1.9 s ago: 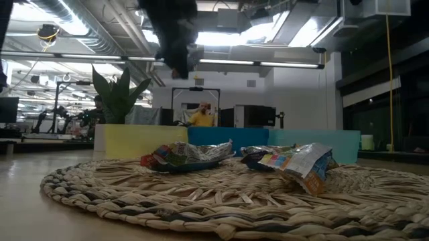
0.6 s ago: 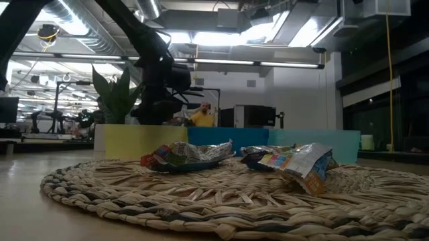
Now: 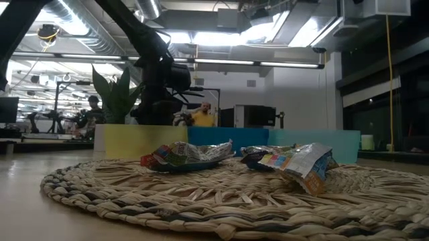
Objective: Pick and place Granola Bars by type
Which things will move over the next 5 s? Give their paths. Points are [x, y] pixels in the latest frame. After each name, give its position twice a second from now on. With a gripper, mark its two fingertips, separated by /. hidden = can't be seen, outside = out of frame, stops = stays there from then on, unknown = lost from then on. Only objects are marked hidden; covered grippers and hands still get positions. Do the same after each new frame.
robot's left gripper: [151, 143]/[154, 143] [155, 125]/[161, 124] [164, 63]/[169, 57] [153, 12]/outside [120, 29]/[115, 13] [112, 35]/[104, 20] [108, 51]/[98, 41] [109, 55]/[100, 46] stops

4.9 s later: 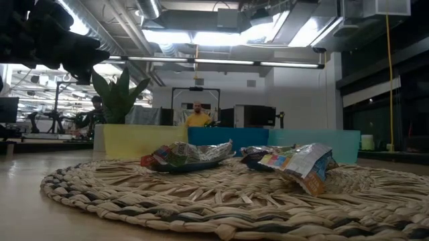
dark blue granola bar wrapper: [269, 157] [269, 157] [269, 157] [269, 157] [269, 157] [269, 157] [267, 157] [267, 141] [242, 86] hidden hidden
robot's right gripper: outside outside [301, 5]/[292, 17] [308, 67]/[296, 77] [311, 108]/[288, 120] [308, 151]/[281, 152] [302, 167]/[283, 167] [295, 156]/[288, 157] [266, 102]/[261, 104] [234, 25]/[233, 29] outside

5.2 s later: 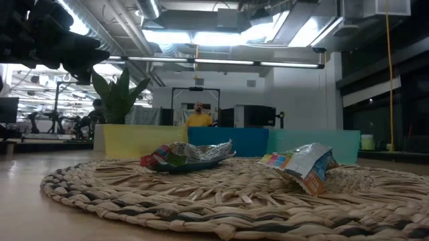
dark blue granola bar wrapper: hidden hidden [234, 45] [228, 70] [223, 101] [227, 125] hidden hidden hidden hidden hidden
robot's right gripper: outside [247, 11]/[248, 14] [243, 44]/[244, 46] [234, 80]/[235, 81] [231, 107]/[232, 108] [241, 131]/[242, 132] [238, 132]/[239, 133] [236, 127]/[238, 129] [236, 113]/[237, 116] [244, 87]/[246, 92] [281, 23]/[277, 34]

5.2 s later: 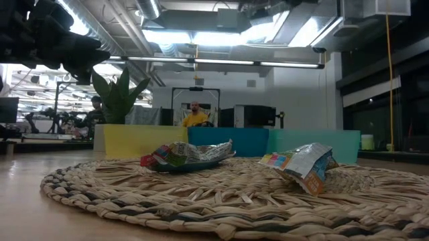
orange and blue granola bar wrapper: [303, 166] [303, 166] [303, 166] [302, 165] [297, 160] [288, 146] [245, 28] hidden hidden [265, 29] [280, 82]
robot's right gripper: outside/[294, 8] outside [351, 32]/[286, 45] [332, 137]/[274, 130] [327, 172]/[287, 164] [310, 160]/[304, 159] [265, 52]/[261, 54] outside outside/[267, 1] [270, 27]/[270, 28] [282, 81]/[282, 81]

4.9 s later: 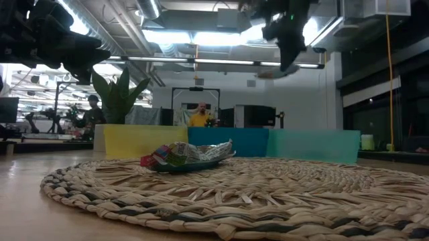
orange and blue granola bar wrapper: [278, 72] [285, 123] hidden hidden hidden hidden hidden hidden hidden hidden hidden
robot's left gripper: [110, 54]/[101, 45] [110, 54]/[101, 45] [110, 54]/[101, 45] [110, 54]/[101, 45] [110, 54]/[101, 45] [115, 51]/[110, 40] [118, 30]/[114, 15] outside [219, 34]/[228, 10] [197, 107]/[217, 82] [186, 163]/[224, 135]
robot's right gripper: [283, 70]/[283, 70] [290, 121]/[291, 121] [304, 148]/[305, 148] [298, 138]/[302, 140] [288, 81]/[291, 85] outside outside outside outside outside outside

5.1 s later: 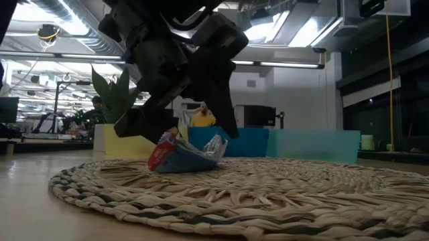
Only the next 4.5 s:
red and blue granola bar wrapper: [186, 154] [185, 155] [196, 154] [230, 116] [208, 78] [187, 41] [175, 22] [171, 31] [163, 45] [159, 89]
robot's left gripper: [186, 169]/[224, 142] [187, 170]/[213, 154] [203, 162]/[206, 160] [239, 124]/[239, 124] [244, 65]/[244, 65] [191, 21]/[191, 21] [181, 26]/[181, 26] [180, 32]/[180, 32] [167, 46]/[167, 46] [162, 94]/[162, 94]
robot's right gripper: outside outside outside outside outside outside [374, 2]/[373, 3] [356, 15]/[356, 15] [356, 49]/[356, 50] [354, 51]/[354, 51]

